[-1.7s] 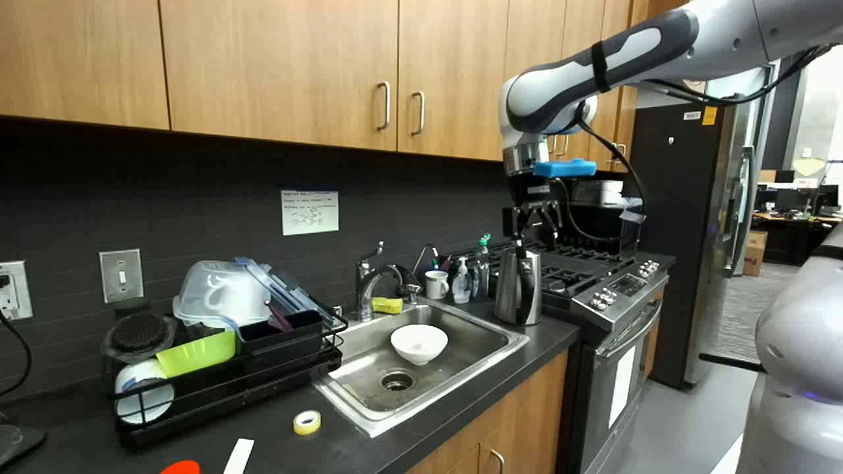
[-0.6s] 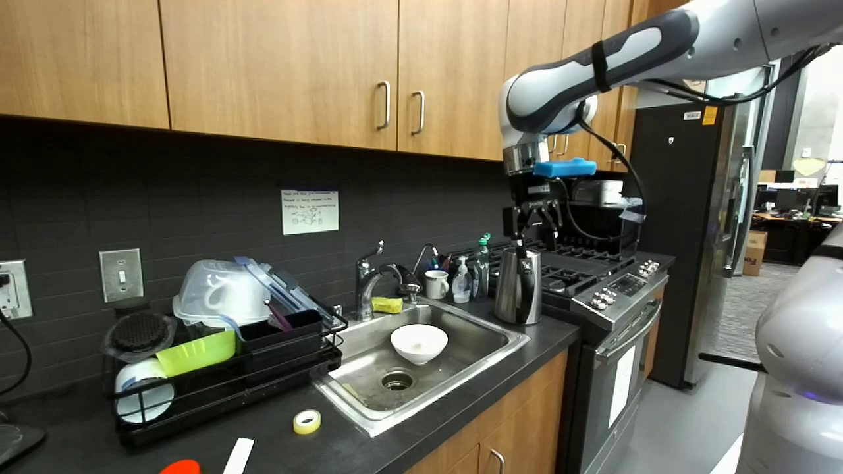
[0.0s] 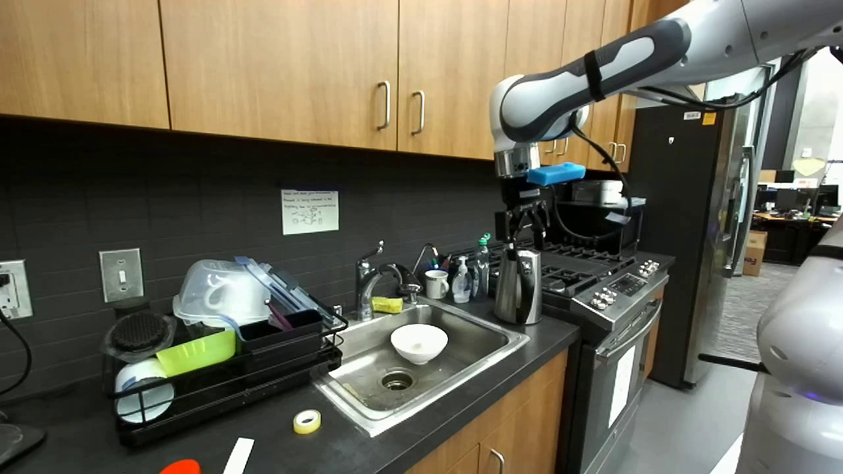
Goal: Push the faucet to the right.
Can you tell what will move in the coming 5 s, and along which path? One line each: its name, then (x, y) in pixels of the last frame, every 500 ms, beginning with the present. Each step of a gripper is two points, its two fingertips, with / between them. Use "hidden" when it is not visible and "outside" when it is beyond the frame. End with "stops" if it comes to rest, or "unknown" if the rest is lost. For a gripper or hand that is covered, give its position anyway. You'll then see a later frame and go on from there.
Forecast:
gripper: (539, 250)/(515, 260) (530, 246)/(504, 252) (524, 256)/(499, 255) (498, 274)/(478, 271) (486, 290)/(479, 289) (480, 293)/(480, 293) (473, 299)/(472, 299) (463, 297)/(462, 297) (461, 295)/(451, 295) (460, 288)/(442, 288) (455, 289)/(437, 289)

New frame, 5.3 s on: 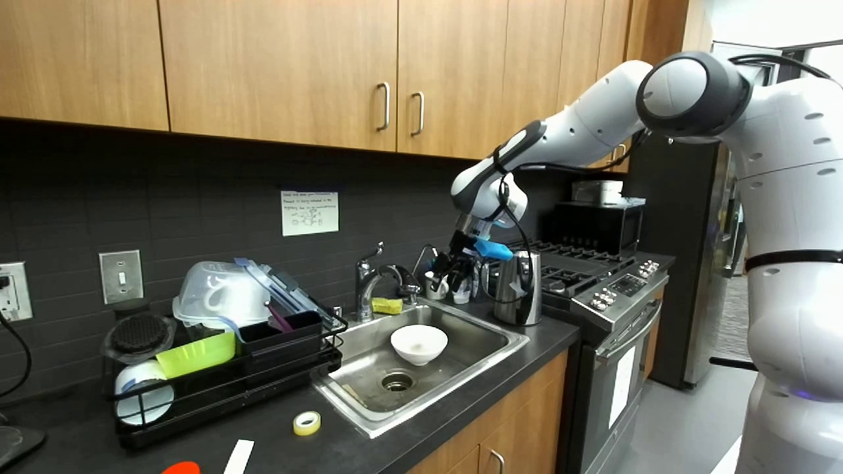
gripper: (454, 290)/(435, 289) (448, 290)/(429, 289) (452, 285)/(431, 285) (445, 272)/(423, 275) (436, 262)/(413, 267) (424, 269)/(401, 275) (425, 277)/(401, 287) (420, 276)/(393, 287) (421, 271)/(393, 284) (431, 273)/(403, 286) (431, 277)/(403, 290)

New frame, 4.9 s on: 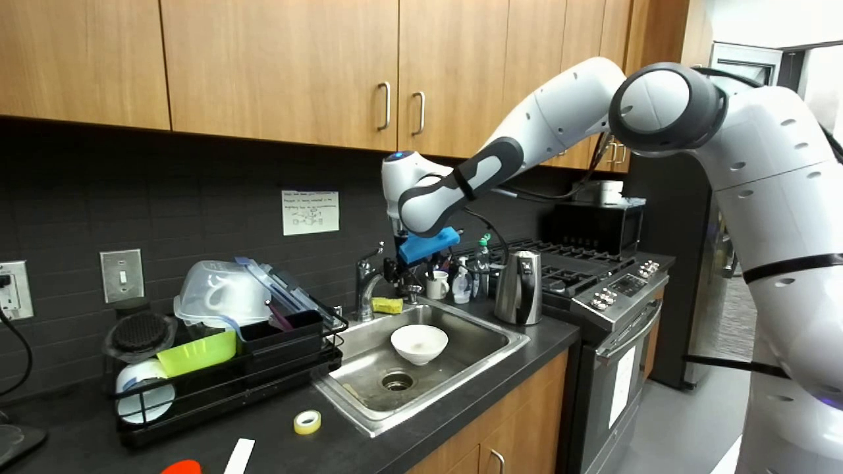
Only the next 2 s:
gripper: (431, 277)/(403, 289) (437, 277)/(409, 290) (449, 275)/(422, 288) (461, 271)/(434, 284) (470, 270)/(443, 283)

